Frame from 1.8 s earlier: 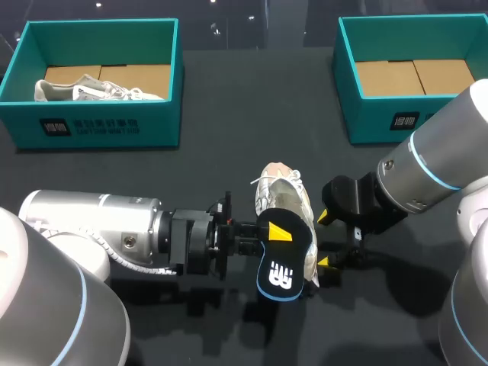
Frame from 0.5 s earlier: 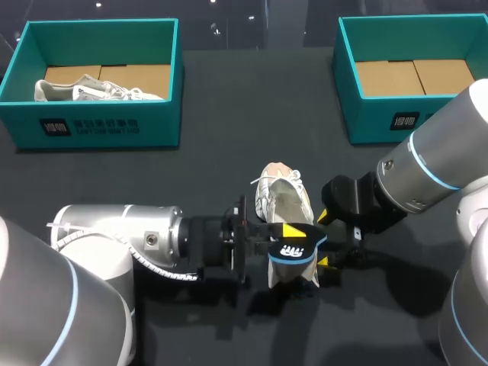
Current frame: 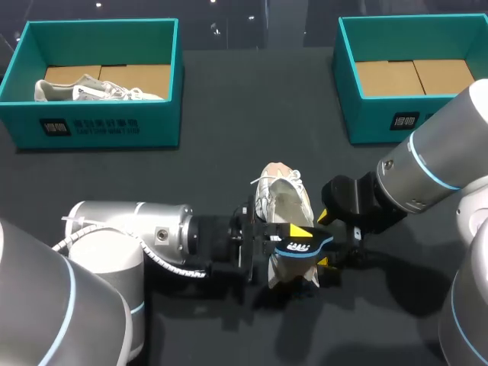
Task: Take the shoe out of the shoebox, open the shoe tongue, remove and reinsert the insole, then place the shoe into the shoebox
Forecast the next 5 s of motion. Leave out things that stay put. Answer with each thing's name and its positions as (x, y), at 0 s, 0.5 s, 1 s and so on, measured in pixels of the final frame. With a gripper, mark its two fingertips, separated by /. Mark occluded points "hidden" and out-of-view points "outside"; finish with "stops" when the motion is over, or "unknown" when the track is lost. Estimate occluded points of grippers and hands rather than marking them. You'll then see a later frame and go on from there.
black insole with blue edge: (301, 242) (304, 241) (302, 240) (298, 240) (295, 239) (295, 238) (295, 237) (294, 237) (292, 233) stops
robot's left gripper: (312, 240)/(311, 244) (317, 240)/(317, 244) (309, 240)/(309, 243) (307, 238)/(308, 241) (300, 241)/(300, 244) (299, 242)/(299, 245) (308, 238)/(308, 241) (302, 238)/(303, 241) (299, 233)/(299, 236) (299, 235)/(299, 238) (295, 232)/(295, 234)

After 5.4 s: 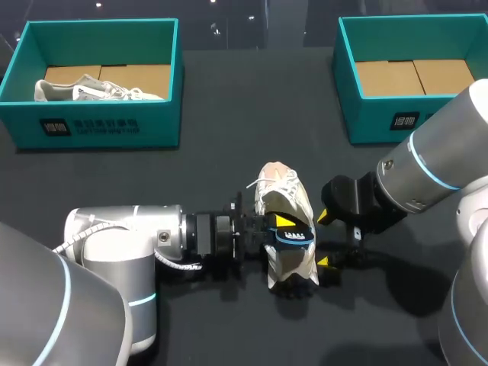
black insole with blue edge: (290, 230) (291, 235) (293, 235) (292, 229) (291, 220) (291, 226) (290, 220) (290, 218) (290, 217) (289, 217) (286, 217)
robot's left gripper: (293, 228)/(293, 231) (299, 223)/(300, 238) (302, 231)/(303, 245) (298, 236)/(298, 238) (298, 229)/(298, 231) (304, 230)/(304, 246) (298, 235)/(298, 237) (303, 223)/(303, 239) (299, 240)/(299, 242) (300, 230)/(300, 234) (298, 241)/(297, 251)

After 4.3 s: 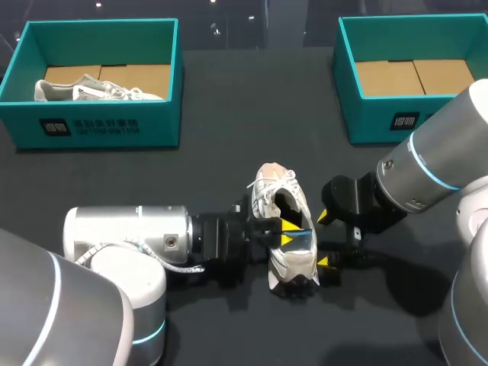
white and beige sneaker: (285, 226) (282, 227) (278, 228) (272, 230) (263, 231) stops
black insole with blue edge: (291, 217) (287, 217) (284, 218) (278, 221) (271, 225) stops
robot's left gripper: (297, 233)/(297, 235) (301, 230)/(300, 248) (295, 239)/(294, 242) (300, 223)/(298, 248) (286, 208)/(285, 249) (280, 216)/(277, 248) (258, 228)/(251, 255) (229, 236)/(228, 236) (217, 230)/(217, 231) (231, 223)/(231, 223) (248, 219)/(248, 219)
robot's right gripper: (322, 267)/(321, 229) (322, 267)/(321, 229) (322, 267)/(321, 229) (322, 267)/(321, 229) (322, 267)/(321, 229) (322, 267)/(321, 229) (327, 263)/(327, 225) (353, 253)/(349, 216) (362, 251)/(358, 214) (406, 239)/(399, 202) (419, 239)/(411, 201)

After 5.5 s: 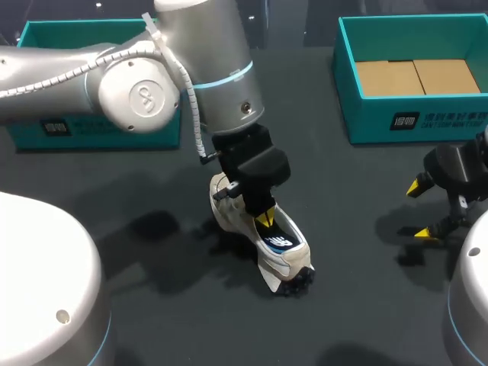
robot's left gripper: (265, 225)/(265, 225) (271, 232)/(271, 233) (275, 245)/(275, 245) (279, 252)/(279, 252) (273, 254)/(273, 254) (282, 253)/(282, 253) (270, 258)/(270, 258) (279, 255)/(279, 255) (277, 242)/(277, 242) (282, 234)/(270, 244) (287, 225)/(258, 245)

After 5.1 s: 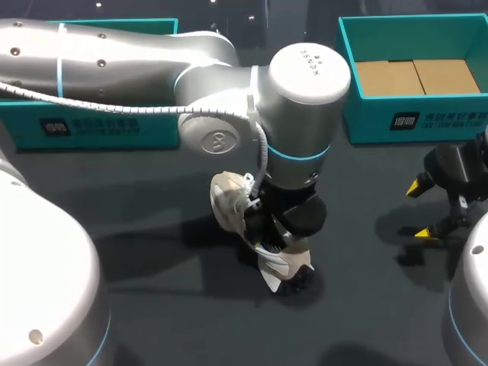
robot's left gripper: (289, 223)/(257, 245) (293, 224)/(258, 245) (289, 216)/(256, 238) (278, 209)/(249, 230) (264, 193)/(241, 211) (252, 189)/(244, 196) (266, 208)/(258, 214) (277, 225)/(268, 231) (274, 221)/(264, 229) (284, 210)/(265, 228) (282, 204)/(262, 237)

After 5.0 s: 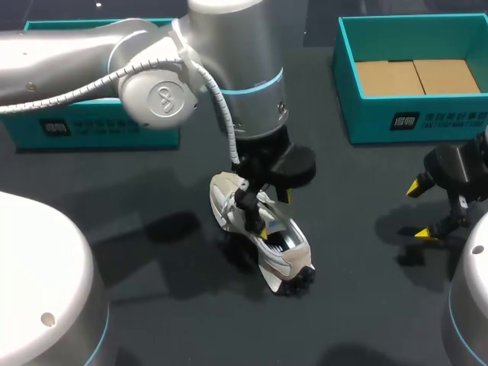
white and beige sneaker: (262, 232) (262, 232) (262, 232) (262, 232) (262, 232) (262, 232) (262, 232) (255, 233) (246, 209) (238, 185) (233, 171)
black insole with blue edge: (268, 235) (268, 235) (268, 235) (268, 235) (268, 235) (268, 235) (268, 235) (263, 236) (255, 213) (248, 189) (243, 175)
robot's left gripper: (282, 204)/(262, 237) (282, 210)/(284, 245) (287, 235)/(312, 267) (292, 245)/(316, 279) (290, 256)/(311, 287) (291, 265)/(305, 286) (289, 269)/(303, 289) (293, 280)/(299, 287) (277, 249)/(281, 256) (269, 224)/(273, 232) (262, 210)/(266, 218)

